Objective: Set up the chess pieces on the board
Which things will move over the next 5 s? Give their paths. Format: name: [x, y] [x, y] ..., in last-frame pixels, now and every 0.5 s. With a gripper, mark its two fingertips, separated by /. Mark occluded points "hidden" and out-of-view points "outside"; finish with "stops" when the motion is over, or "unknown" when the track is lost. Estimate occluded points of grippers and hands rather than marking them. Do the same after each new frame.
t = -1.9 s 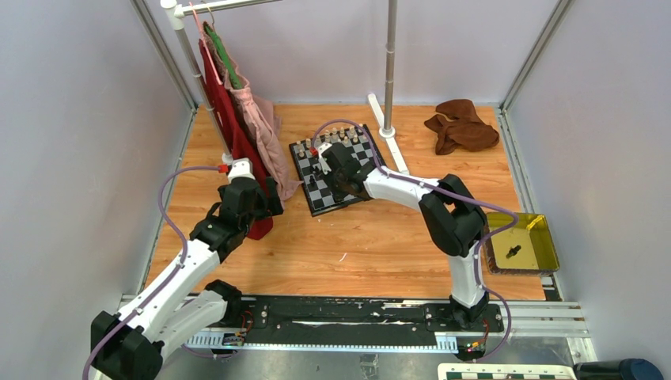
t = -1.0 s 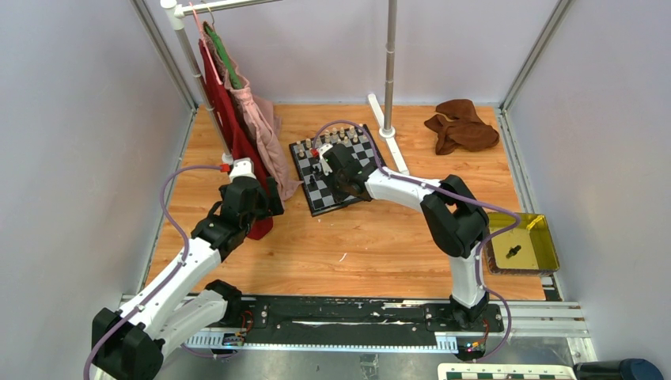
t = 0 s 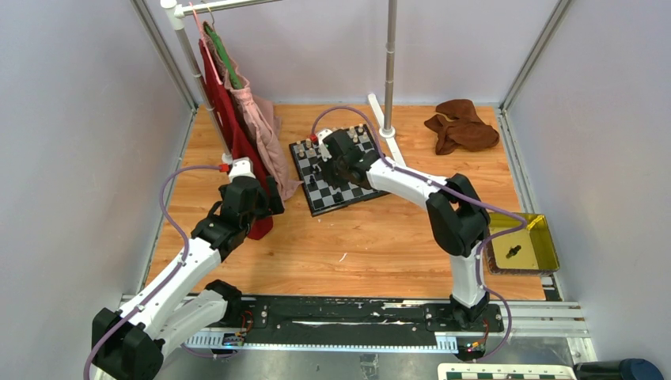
robot's left gripper: [248, 203]/[278, 196] [260, 194]/[292, 193] [279, 183]/[311, 186] [301, 170]/[331, 173] [301, 176]/[331, 177] [280, 185]/[311, 184] [300, 179]/[331, 184] [302, 172]/[331, 175] [288, 166]/[317, 165] [274, 172]/[304, 168] [295, 168]/[325, 168]
robot's right gripper: [330, 182]/[335, 179] [338, 170]/[344, 167] [354, 157]/[360, 155] [367, 148]/[372, 146] [369, 149]/[374, 148] [369, 153]/[374, 152] [372, 151]/[377, 150] [378, 144]/[383, 143] stops

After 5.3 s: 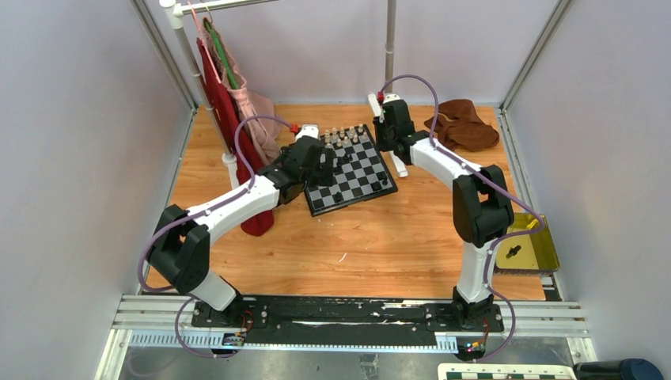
robot's left gripper: [299, 172]/[328, 173] [297, 173]/[323, 172] [303, 172]/[325, 171] [305, 175]/[325, 174] [303, 173]/[320, 171] [302, 175]/[318, 174] [306, 175]/[317, 173] [307, 175]/[316, 174] [308, 176]/[315, 176] [310, 176]/[313, 176] [304, 181]/[307, 181]

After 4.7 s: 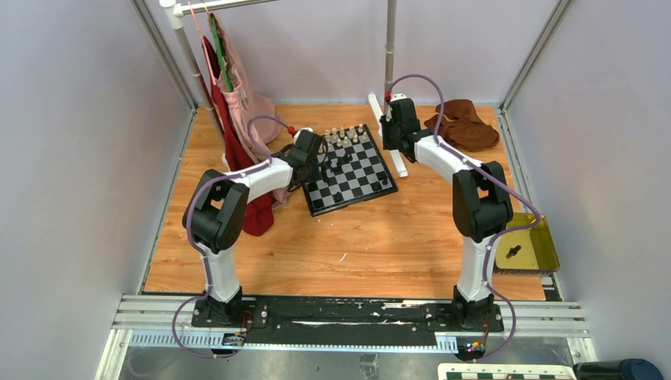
robot's left gripper: [310, 176]/[313, 176] [304, 186]/[307, 186] [313, 199]/[316, 200] [316, 200]/[320, 201] [318, 199]/[322, 199] [316, 200]/[323, 201] [312, 193]/[326, 195] [289, 169]/[319, 170] [274, 179]/[305, 179] stops
robot's right gripper: [384, 142]/[389, 141] [384, 142]/[388, 141] [385, 145]/[389, 144] [385, 145]/[389, 144] [385, 145]/[389, 144] [384, 144]/[389, 144] [383, 142]/[387, 141] [352, 145]/[356, 144] [325, 170]/[328, 168] [321, 172]/[325, 170] [321, 175]/[325, 173]

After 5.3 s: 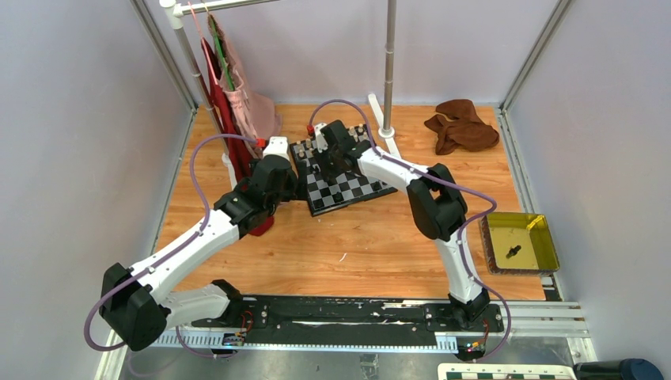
robot's right gripper: [322, 177]/[325, 175] [322, 175]/[322, 175] [325, 177]/[325, 177] [338, 179]/[339, 179] [352, 189]/[352, 189] [363, 185]/[363, 184] [366, 181]/[366, 181] [365, 185]/[365, 185] [363, 186]/[367, 184] [355, 164]/[360, 162] [340, 154]/[346, 151]

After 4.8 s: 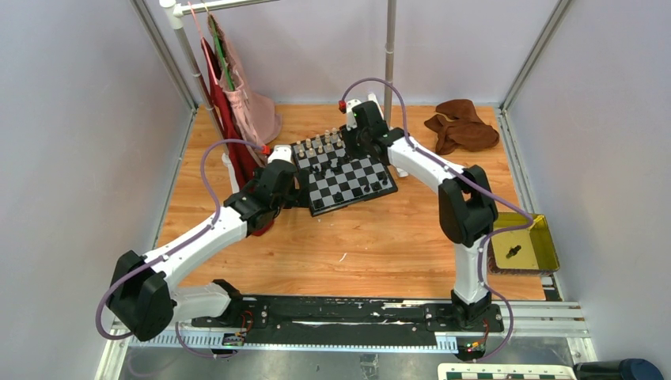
tall black chess piece: [340, 162] [340, 162] [340, 162] [340, 162] [340, 162] [340, 162] [340, 162] [344, 164] [351, 173] [357, 188] [357, 190]
robot's right gripper: [346, 153]/[351, 151] [337, 154]/[344, 151] [335, 157]/[341, 154] [333, 157]/[338, 154] [334, 160]/[338, 159] [335, 160]/[337, 159] [336, 160]/[338, 160] [339, 161]/[340, 160] [346, 172]/[348, 171] [353, 189]/[355, 189] [353, 189]/[355, 188]

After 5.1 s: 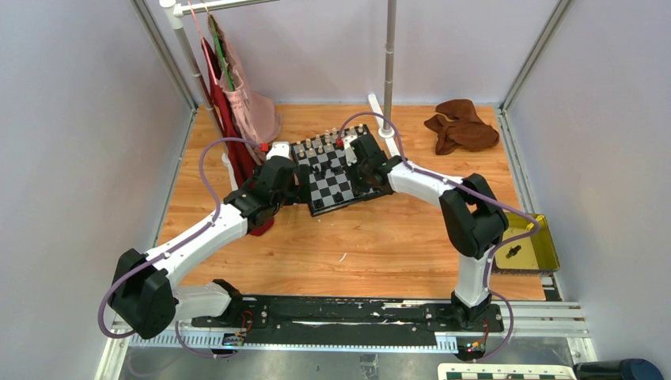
black chess pawn: hidden hidden hidden hidden [348, 158] [348, 158] [348, 158] [350, 160] [355, 164] [360, 168] [366, 172]
robot's right gripper: [352, 188]/[354, 187] [351, 187]/[353, 186] [348, 183]/[353, 180] [341, 162]/[347, 159] [347, 154]/[353, 151] [347, 158]/[352, 156] [346, 158]/[351, 155] [349, 156]/[349, 156] [354, 162]/[354, 162] [360, 171]/[361, 171] [363, 170]/[364, 170]

